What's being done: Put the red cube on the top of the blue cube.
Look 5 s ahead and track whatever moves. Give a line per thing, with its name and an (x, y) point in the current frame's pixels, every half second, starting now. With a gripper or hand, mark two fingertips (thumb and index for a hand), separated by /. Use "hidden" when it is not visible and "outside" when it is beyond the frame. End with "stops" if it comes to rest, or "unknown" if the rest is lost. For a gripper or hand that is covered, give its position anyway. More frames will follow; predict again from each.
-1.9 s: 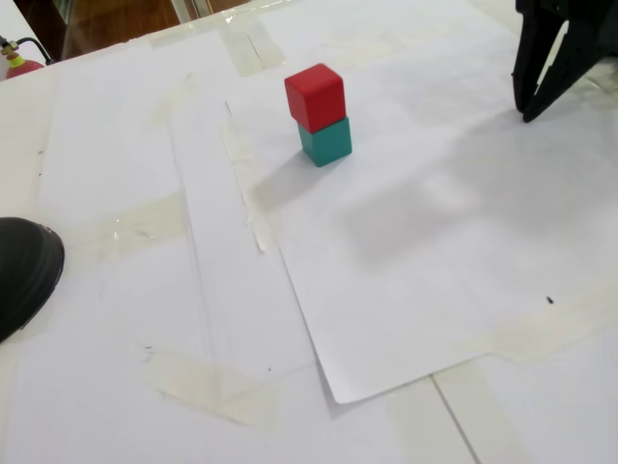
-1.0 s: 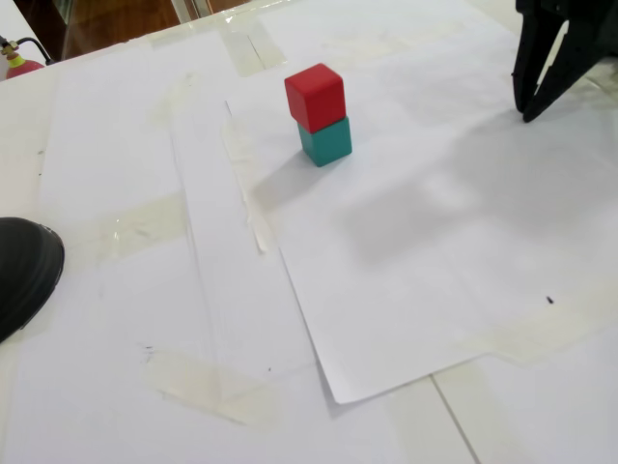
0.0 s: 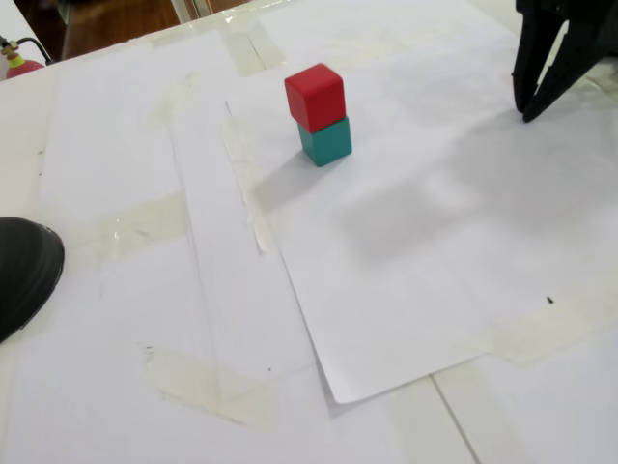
red cube: (315, 98) (315, 98) (315, 98) (315, 98) (327, 118) (381, 194) (416, 172) stops
teal blue cube: (324, 136) (324, 136) (324, 136) (324, 136) (324, 134) (323, 121) (332, 93) stops
human hand: outside outside outside outside (372, 155)/(296, 61) (346, 164)/(298, 129) (432, 213)/(356, 114) outside outside outside outside
gripper: (528, 118)/(525, 115) (528, 118)/(525, 115) (528, 118)/(525, 115) (528, 118)/(525, 115) (528, 118)/(525, 115) (528, 118)/(525, 115) (528, 118)/(525, 115) (528, 118)/(525, 115) (525, 115)/(523, 114) (511, 71)/(511, 71) (474, 62)/(474, 62)

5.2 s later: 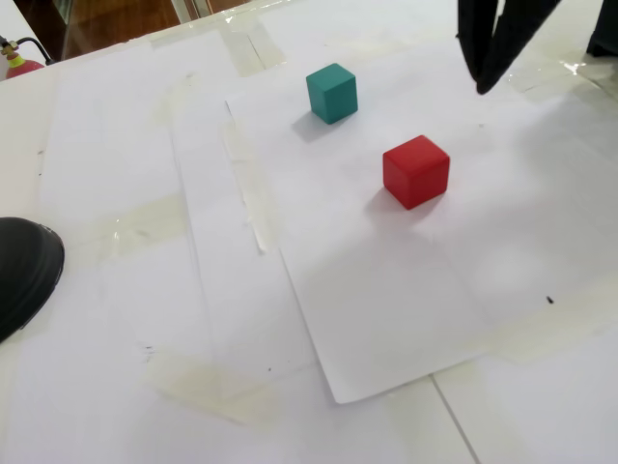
red cube: (416, 172) (416, 172) (416, 172) (416, 172) (416, 172) (416, 172) (416, 172) (420, 176) (426, 176) (419, 135) (386, 62)
gripper: (474, 87)/(474, 87) (446, 131)/(446, 131) (435, 134)/(435, 134) (427, 141)/(414, 129) (445, 159)/(411, 129) (441, 187)/(397, 147) (439, 205)/(400, 168) (440, 212)/(405, 179) (439, 212)/(419, 194) (438, 171)/(415, 155) (404, 93)/(381, 80)

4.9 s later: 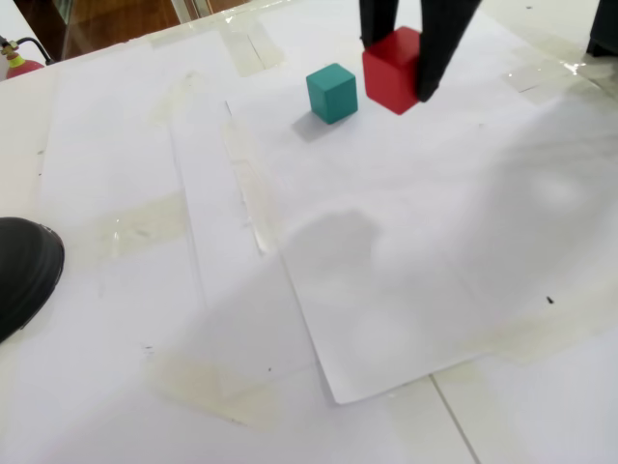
red cube: (397, 70) (348, 39) (326, 38) (323, 51) (325, 54) (327, 57) stops
gripper: (416, 104)/(392, 90) (364, 66)/(346, 55) (335, 62)/(321, 51) (334, 73)/(321, 63) (327, 75)/(314, 64) (338, 81)/(325, 70) (340, 86)/(318, 67) (354, 80)/(320, 51) (348, 34)/(309, 4) outside (486, 32)/(486, 32)

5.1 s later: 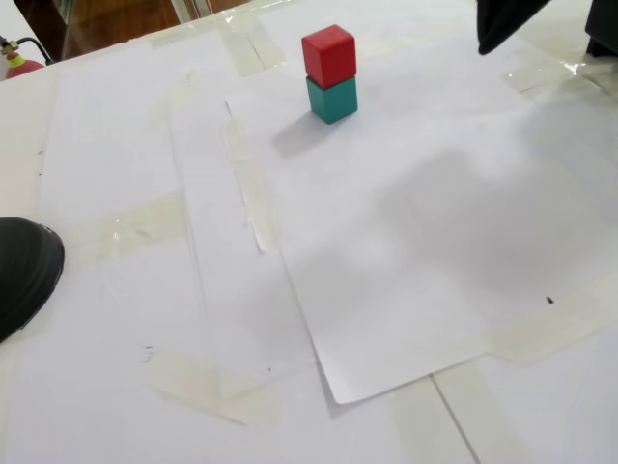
red cube: (329, 57) (329, 57) (329, 57) (336, 67) (371, 116) (327, 121) (315, 120) (315, 120) (316, 114) stops
teal blue cube: (332, 93) (332, 93) (332, 93) (342, 104) (389, 162) (410, 184) (417, 187) stops
human hand: outside outside outside outside (409, 103)/(366, 128) outside (444, 180)/(405, 217) (362, 88)/(306, 140) (339, 67)/(235, 98) outside outside
gripper: (480, 49)/(480, 49) (475, 97)/(475, 97) (480, 102)/(480, 102) (478, 105)/(478, 105) (474, 102)/(474, 102) (473, 102)/(473, 102) (472, 101)/(472, 101) (472, 101)/(472, 101) (472, 101)/(472, 101) (478, 71)/(478, 71) outside

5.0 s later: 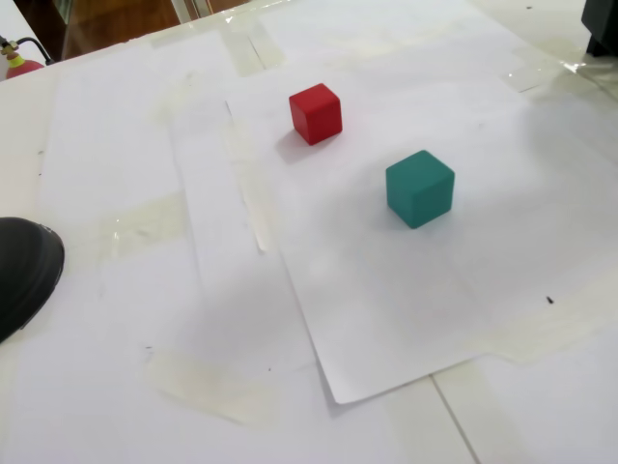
red cube: (316, 114) (316, 114) (316, 114) (316, 114) (316, 114) (316, 114) (316, 114) (316, 114) (343, 71) (371, 28) (411, 16)
gripper: outside outside (329, 57)/(326, 55) (320, 72)/(300, 55) (334, 98)/(305, 75) (327, 124)/(299, 99) (327, 133)/(302, 110) (328, 140)/(308, 122) (335, 140)/(321, 127) (355, 64)/(341, 52) (423, 41)/(402, 27)

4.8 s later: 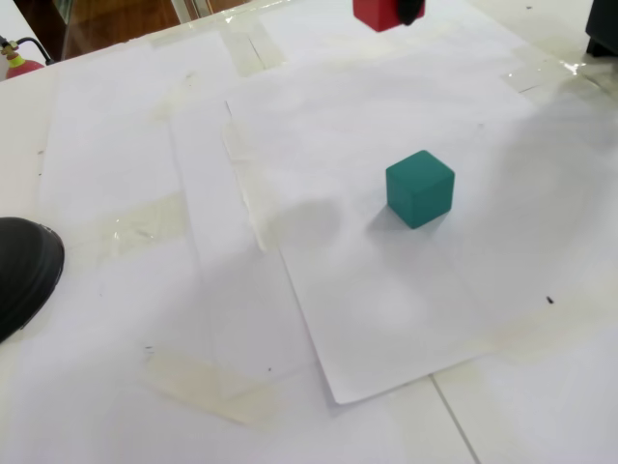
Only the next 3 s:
red cube: (387, 2) (446, 38) (429, 100) (423, 123) (420, 138) (419, 144) (415, 152)
gripper: (396, 29)/(379, 16) (467, 71)/(438, 57) (454, 131)/(424, 115) (444, 157)/(418, 142) (435, 169)/(410, 153) (437, 173)/(413, 157) unknown

